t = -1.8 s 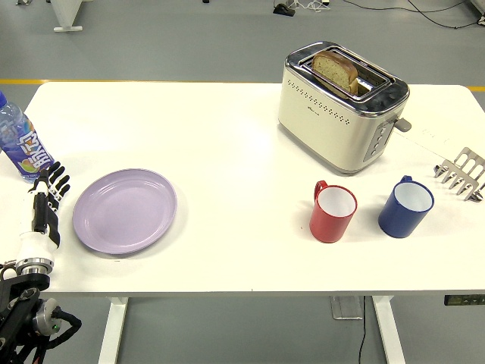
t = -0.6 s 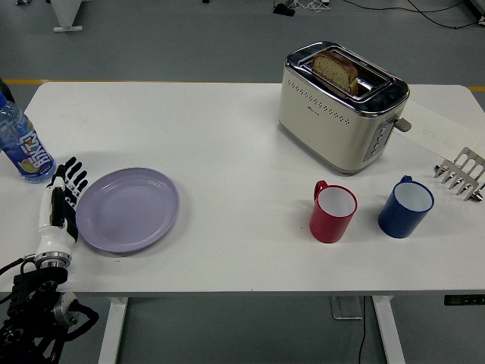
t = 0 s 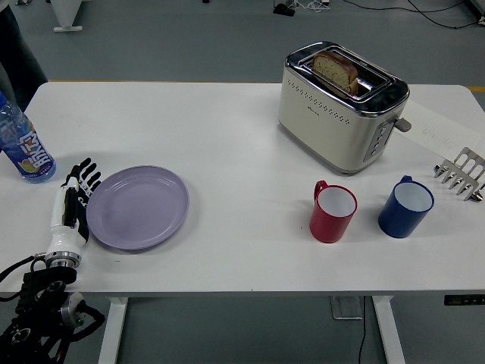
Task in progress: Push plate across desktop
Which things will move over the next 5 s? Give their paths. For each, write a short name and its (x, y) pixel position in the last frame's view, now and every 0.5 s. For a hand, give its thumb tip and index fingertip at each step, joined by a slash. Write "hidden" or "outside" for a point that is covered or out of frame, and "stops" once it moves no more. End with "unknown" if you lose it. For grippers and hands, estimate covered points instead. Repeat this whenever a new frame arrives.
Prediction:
purple plate: (138, 208) (148, 206) (161, 206) (178, 210) (195, 214) (211, 220) (223, 227) (235, 234) (240, 237) stops
black and white robot hand: (76, 166)/(89, 159) (87, 164)/(101, 157) (105, 166)/(118, 159) (123, 168)/(137, 161) (143, 171)/(157, 164) (161, 174)/(176, 168) (175, 177)/(190, 171) (186, 180)/(203, 174) (187, 174)/(204, 168) (162, 152)/(180, 147) (153, 142)/(176, 137)

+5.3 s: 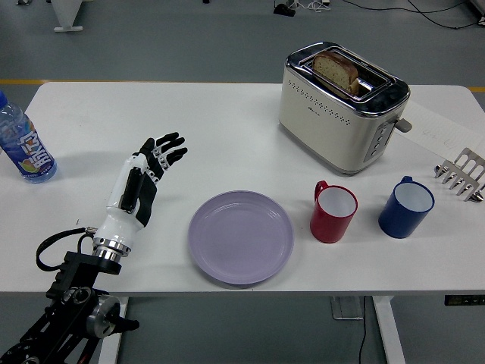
black and white robot hand: (151, 139)/(177, 134) (158, 145)/(184, 141) (158, 142)/(183, 139) (159, 143)/(185, 140) (164, 150)/(189, 149) (162, 153)/(187, 152) (166, 155)/(191, 154) (168, 158)/(193, 157) stops

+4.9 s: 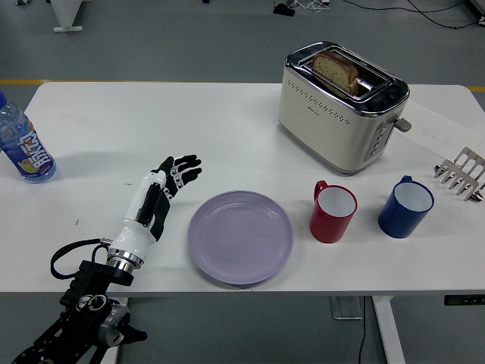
black and white robot hand: (171, 157)/(196, 156) (171, 157)/(196, 156) (168, 158)/(193, 158) (159, 155)/(184, 153) (157, 152)/(182, 151) (155, 149)/(180, 148) (154, 149)/(179, 148) (153, 150)/(178, 148) (154, 151)/(179, 150) (157, 153)/(182, 152) (159, 158)/(184, 157)

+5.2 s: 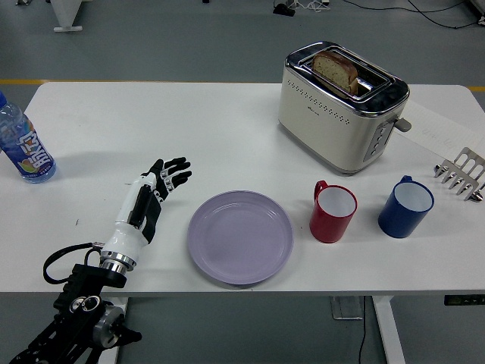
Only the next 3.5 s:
robot's left hand: (176, 163) (174, 162) (175, 161) (181, 167) (183, 170) (180, 166) (176, 163) (174, 163)

